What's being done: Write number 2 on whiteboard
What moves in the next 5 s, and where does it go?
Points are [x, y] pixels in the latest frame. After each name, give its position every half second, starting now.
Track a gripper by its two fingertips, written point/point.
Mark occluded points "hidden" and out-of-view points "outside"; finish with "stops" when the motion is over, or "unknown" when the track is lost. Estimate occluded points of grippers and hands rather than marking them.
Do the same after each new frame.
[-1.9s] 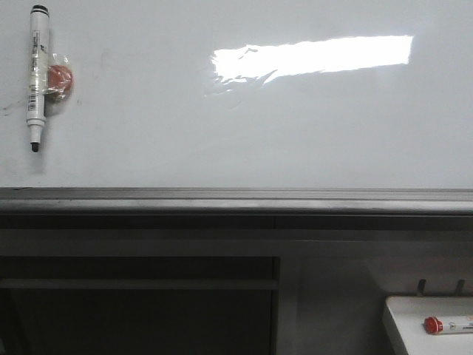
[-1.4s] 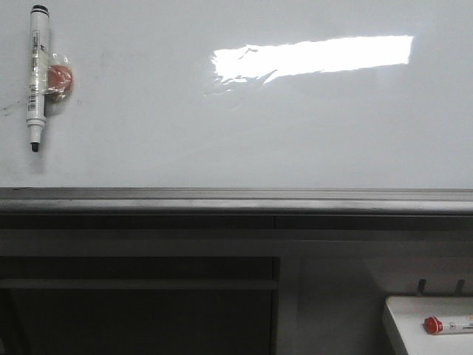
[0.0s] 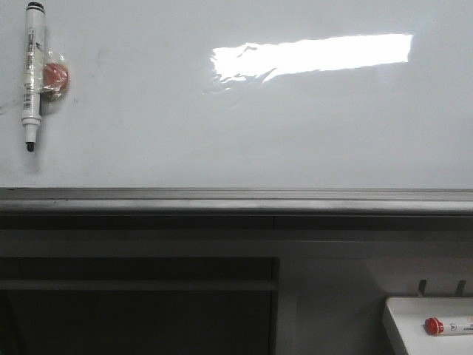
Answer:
left gripper: outside outside [35, 49]/[0, 100] [43, 48]/[34, 109] [47, 47]/[55, 114] outside outside outside outside outside outside

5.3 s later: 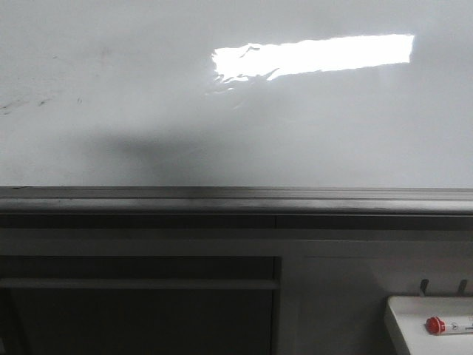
white black-tipped marker with taped red magnet: hidden hidden hidden [183, 7] [185, 40] [160, 64] [249, 46] [303, 47] hidden hidden hidden
right gripper: outside outside outside outside [174, 41]/[188, 47] [147, 65]/[166, 70] [240, 46]/[255, 52] [296, 46]/[312, 51] outside outside outside

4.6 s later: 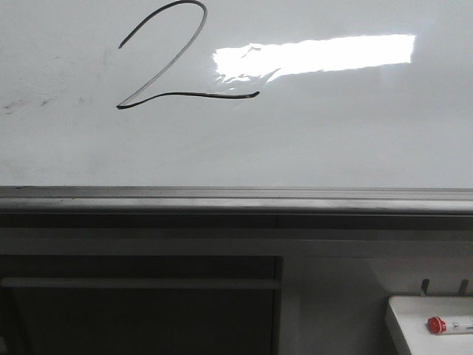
white black-tipped marker with taped red magnet: hidden hidden hidden hidden hidden hidden hidden [22, 21] [30, 38] [39, 33] [47, 28]
left gripper: outside outside outside outside outside outside outside [16, 27]/[35, 64] [52, 15]/[51, 80] [72, 35]/[48, 77] [91, 54]/[46, 75]

